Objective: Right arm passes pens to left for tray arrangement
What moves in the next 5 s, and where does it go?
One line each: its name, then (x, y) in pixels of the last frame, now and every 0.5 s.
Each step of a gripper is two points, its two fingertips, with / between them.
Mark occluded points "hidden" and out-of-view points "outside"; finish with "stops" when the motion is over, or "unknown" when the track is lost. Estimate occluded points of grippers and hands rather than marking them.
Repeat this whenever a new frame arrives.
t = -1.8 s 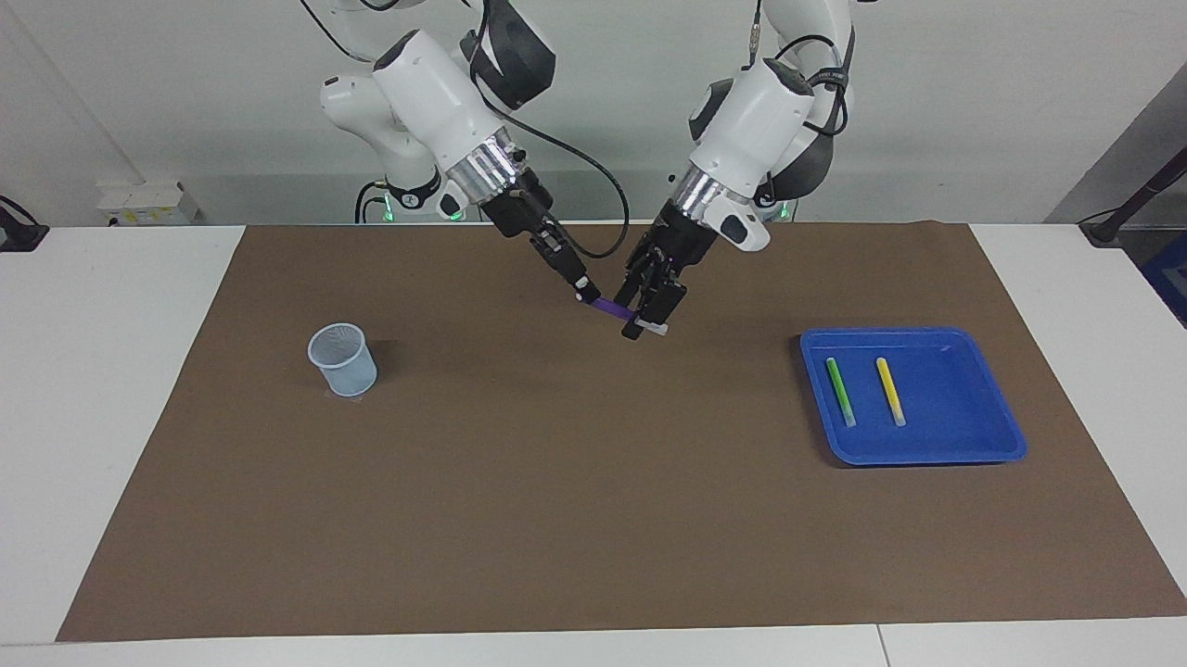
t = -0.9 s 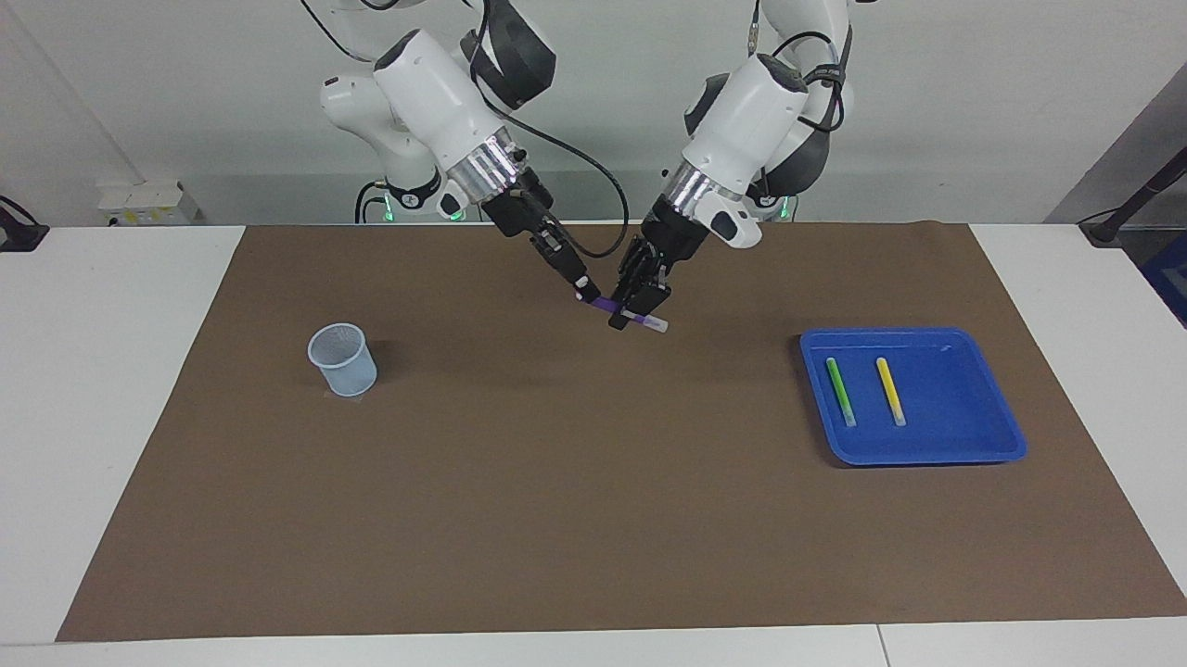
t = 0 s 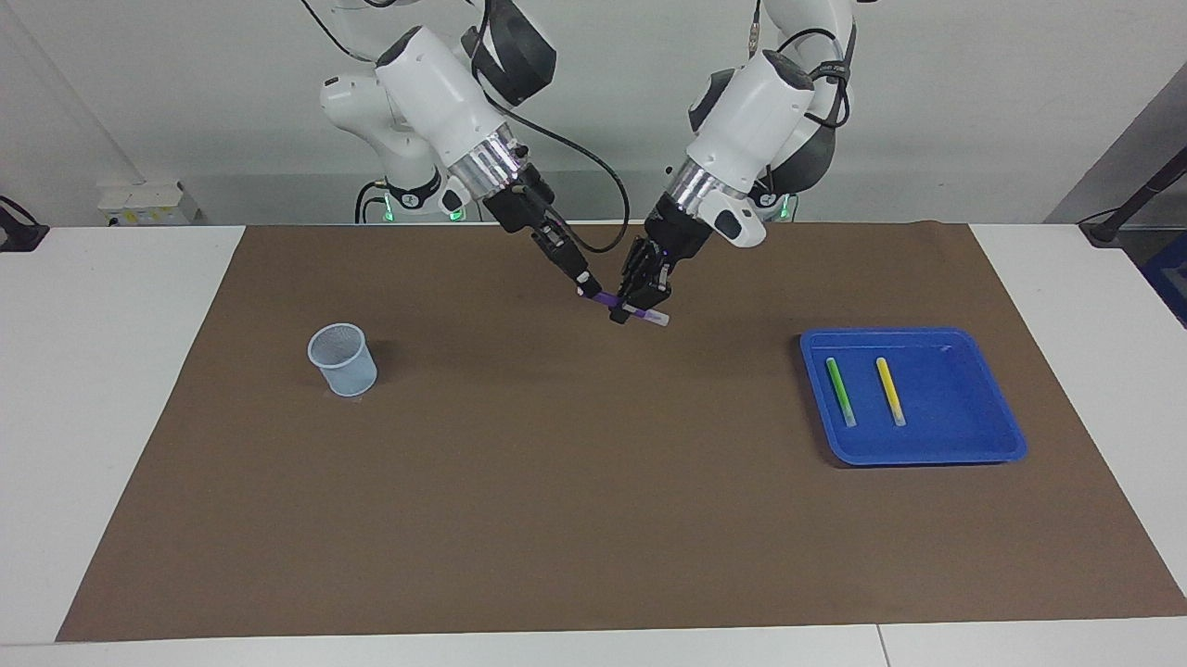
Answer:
purple pen: (623, 306) (626, 304) (664, 296) (778, 297) (875, 318) (922, 349) (933, 375) (939, 390) stops
robot's left gripper: (617, 320)/(615, 313) (616, 318)/(615, 311) (656, 307)/(661, 301) (765, 301)/(773, 299) (870, 309)/(880, 309) (909, 351)/(918, 351) (924, 378)/(934, 378) (929, 394)/(939, 395) (923, 395)/(957, 396) (919, 395)/(969, 396) (941, 383)/(994, 383)
robot's right gripper: (592, 290)/(596, 293) (588, 289)/(594, 295) (541, 284)/(572, 295) (413, 286)/(462, 291) (372, 269)/(426, 276) (319, 288)/(378, 291) (317, 299)/(376, 299) (303, 297)/(363, 298) (295, 296)/(355, 298) (291, 291)/(352, 293) (270, 256)/(335, 258)

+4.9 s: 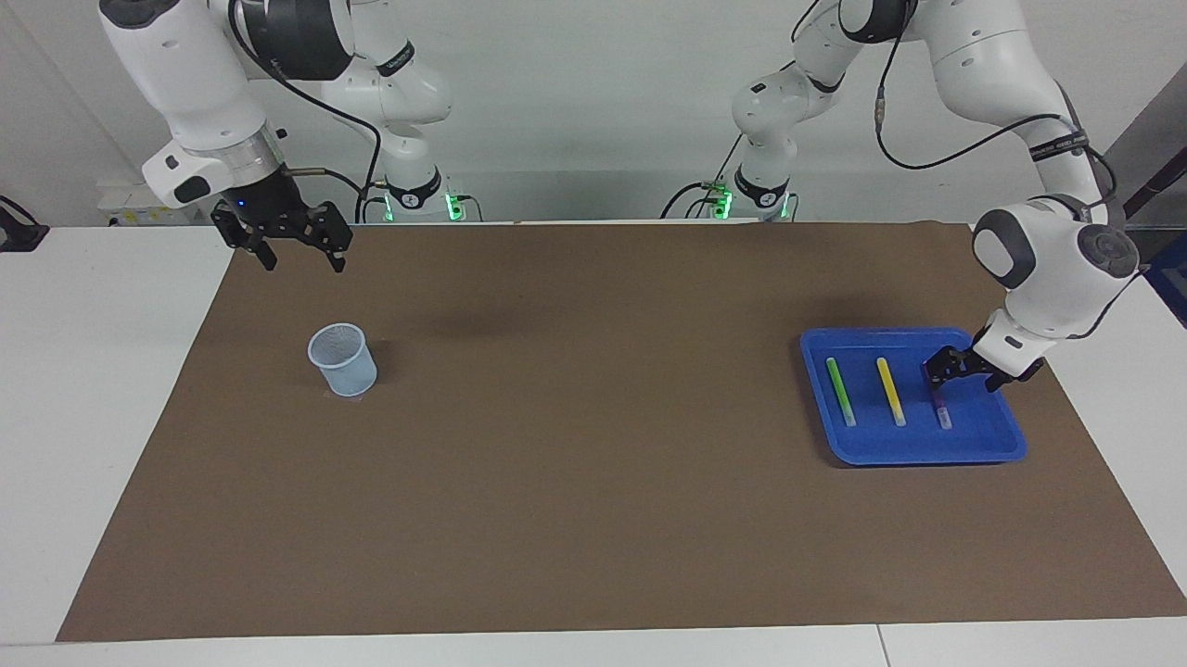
robot's left gripper: (936, 387)/(988, 389) (941, 359)/(997, 356) (932, 324)/(993, 319) (891, 275)/(955, 272) (880, 238)/(943, 233) (890, 222)/(952, 216) (880, 235)/(940, 229) stops
robot's right gripper: (276, 267)/(339, 269) (260, 240)/(327, 241) (261, 238)/(328, 240) (253, 219)/(321, 220) (256, 234)/(322, 236) (261, 242)/(326, 245) stops

